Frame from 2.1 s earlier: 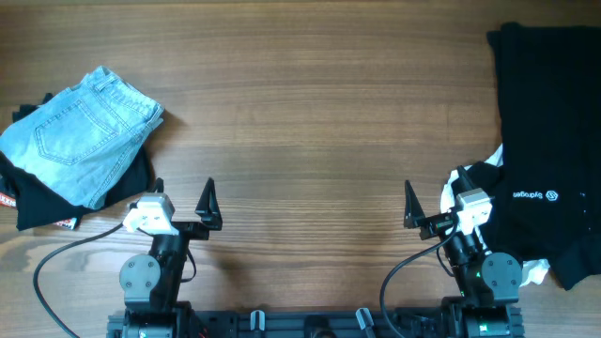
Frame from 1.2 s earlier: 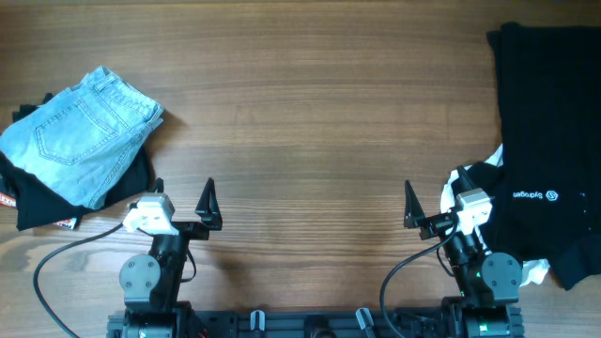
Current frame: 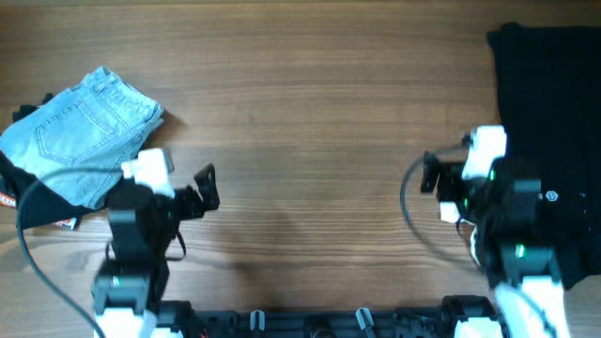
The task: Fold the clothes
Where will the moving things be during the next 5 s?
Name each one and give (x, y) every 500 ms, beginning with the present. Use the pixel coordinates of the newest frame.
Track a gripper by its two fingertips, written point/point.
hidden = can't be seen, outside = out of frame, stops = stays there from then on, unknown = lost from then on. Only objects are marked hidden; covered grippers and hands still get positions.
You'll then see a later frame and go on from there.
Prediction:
black shirt with white logo: (549, 155) (549, 155) (551, 152) (514, 143) (451, 130) (410, 124) (403, 125) (371, 119) (277, 100) (276, 103) (271, 115)
crumpled white garment: (516, 197) (516, 197) (515, 197) (504, 194) (487, 189) (477, 186) (477, 186) stops
robot's left gripper: (164, 174)/(210, 168) (169, 169)/(214, 161) (169, 168)/(214, 161) (169, 168)/(214, 160) (169, 168)/(214, 160) (170, 134)/(215, 130) (276, 167)/(304, 162) (213, 70)/(217, 67) (232, 179)/(270, 161) (283, 185)/(285, 184) (189, 206)/(189, 206)
robot's right gripper: (426, 153)/(476, 152) (444, 175)/(482, 186) (464, 183)/(465, 184) (489, 120)/(490, 120) (349, 107)/(350, 107) (337, 113)/(381, 109) (421, 124)/(465, 141) (422, 127)/(465, 144) (437, 138)/(452, 143) (433, 142)/(455, 149) (430, 167)/(430, 167)

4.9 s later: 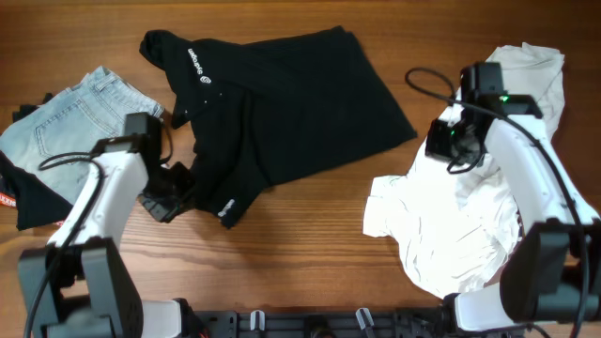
black shirt with white logo: (271, 115) (271, 115) (271, 115) (272, 115) (302, 115) (417, 117) (431, 141) (419, 144) (388, 145) (287, 141) (287, 141)
crumpled white garment: (471, 186) (480, 184) (505, 186) stops
robot's left gripper: (195, 208)/(195, 208) (189, 207)/(189, 207) (190, 201)/(190, 200) (190, 200)/(191, 200) (194, 165)/(194, 165) (89, 37)/(89, 37) (217, 93)/(243, 79) (338, 174)/(367, 174) (319, 176)/(319, 176) (202, 129)/(237, 115) (226, 145)/(243, 143)
robot's right gripper: (435, 156)/(436, 156) (487, 196)/(488, 196) (464, 138)/(483, 153) (384, 136)/(409, 152) (428, 122)/(429, 123) (553, 34)/(555, 35) (520, 59)/(524, 60) (517, 61)/(526, 65) (523, 69)/(533, 73) (472, 93)/(489, 100) (466, 100)/(483, 107)

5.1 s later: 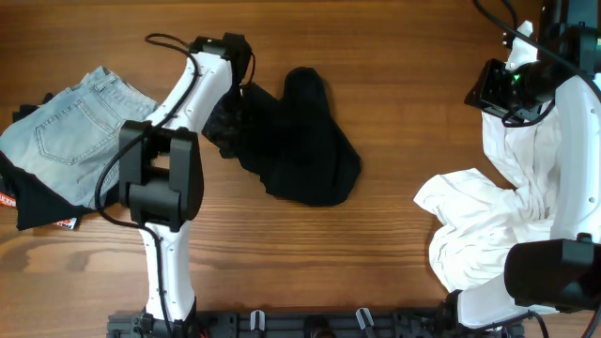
black shirt with white logo: (287, 141) (287, 141) (290, 139) (300, 146) (306, 152) (306, 152) (312, 152) (331, 154) (350, 155) stops
robot's left gripper: (231, 144)/(246, 142) (216, 136)/(242, 136) (242, 129)/(242, 129) (406, 143)/(416, 148) (267, 116)/(299, 115) (242, 120)/(274, 115) (242, 118)/(274, 114) (240, 123)/(273, 118) (259, 155)/(291, 151) (260, 172)/(293, 168) (277, 174)/(299, 170)
robot's right gripper: (466, 100)/(483, 107) (466, 100)/(482, 107) (466, 100)/(482, 107) (512, 104)/(530, 115) (423, 141)/(444, 146) (393, 202)/(415, 209) (406, 207)/(407, 207) (428, 162)/(428, 162) (501, 147)/(502, 147) stops

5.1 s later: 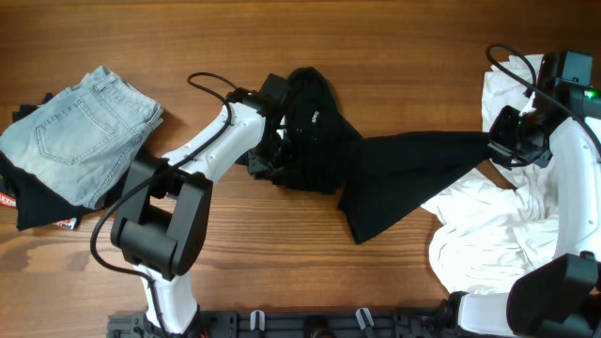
black shirt with white logo: (354, 155) (354, 155) (354, 155) (354, 155) (354, 155) (362, 140) (332, 126) (320, 108) (316, 88) (314, 78) (316, 81)
robot's left gripper: (275, 177)/(298, 172) (288, 177)/(302, 175) (266, 173)/(281, 172) (272, 175)/(289, 174) (280, 169)/(280, 169) (227, 84)/(227, 84) (104, 72)/(104, 72) (170, 0)/(170, 0) outside (249, 144)/(250, 143) (257, 158)/(287, 148)
robot's right gripper: (501, 147)/(502, 147) (501, 148)/(502, 148) (501, 148)/(502, 148) (501, 149)/(502, 149) (501, 149)/(502, 149) (495, 124)/(496, 125) (551, 65)/(553, 66) outside outside (432, 118)/(433, 119) (450, 123)/(451, 123)

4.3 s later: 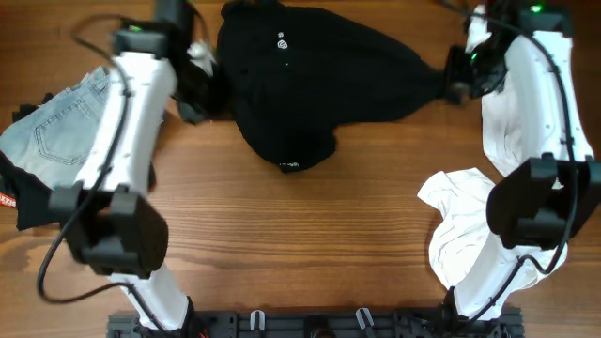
black shirt with white logo: (313, 77) (315, 80) (317, 82) (316, 101) (314, 121) (312, 111) (308, 115) (303, 124) (305, 111) (305, 109) (306, 115)
robot's left gripper: (230, 109)/(230, 109) (246, 154)/(274, 144) (272, 151)/(274, 151) (210, 175)/(210, 175) (206, 190)/(206, 190) (202, 137)/(202, 137) (190, 167)/(190, 167) (192, 172)/(192, 172) (199, 113)/(199, 113) (192, 117)/(199, 111) (194, 140)/(204, 134)
robot's right gripper: (451, 85)/(452, 85) (448, 124)/(449, 124) (450, 123)/(451, 123) (473, 158)/(474, 158) (458, 189)/(459, 189) (435, 158)/(436, 158) (445, 151)/(445, 151) (458, 161)/(459, 161) (453, 124)/(456, 124) (444, 117)/(453, 120) (424, 150)/(430, 152)

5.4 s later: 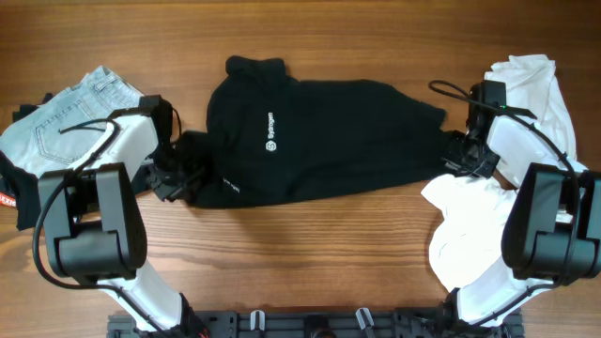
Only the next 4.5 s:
black shirt with white logo: (308, 139) (312, 143) (312, 143) (318, 141) (319, 141) (319, 142) (321, 145) (319, 163) (319, 171) (319, 172)
robot's left gripper: (193, 198)/(197, 196) (161, 134)/(184, 114) (177, 143)/(200, 125) (179, 141)/(202, 123) (206, 81)/(229, 72) (236, 72)/(249, 67) (238, 67)/(238, 67) (208, 137)/(208, 137) (220, 188)/(221, 188) (203, 189)/(232, 182)
robot's right gripper: (456, 167)/(464, 171) (461, 97)/(487, 106) (437, 121)/(443, 124) (457, 71)/(458, 71) (453, 93)/(453, 93) (452, 95)/(453, 95) (453, 97)/(453, 98) (474, 119)/(475, 119) (479, 133)/(481, 133) (475, 143)/(489, 146)

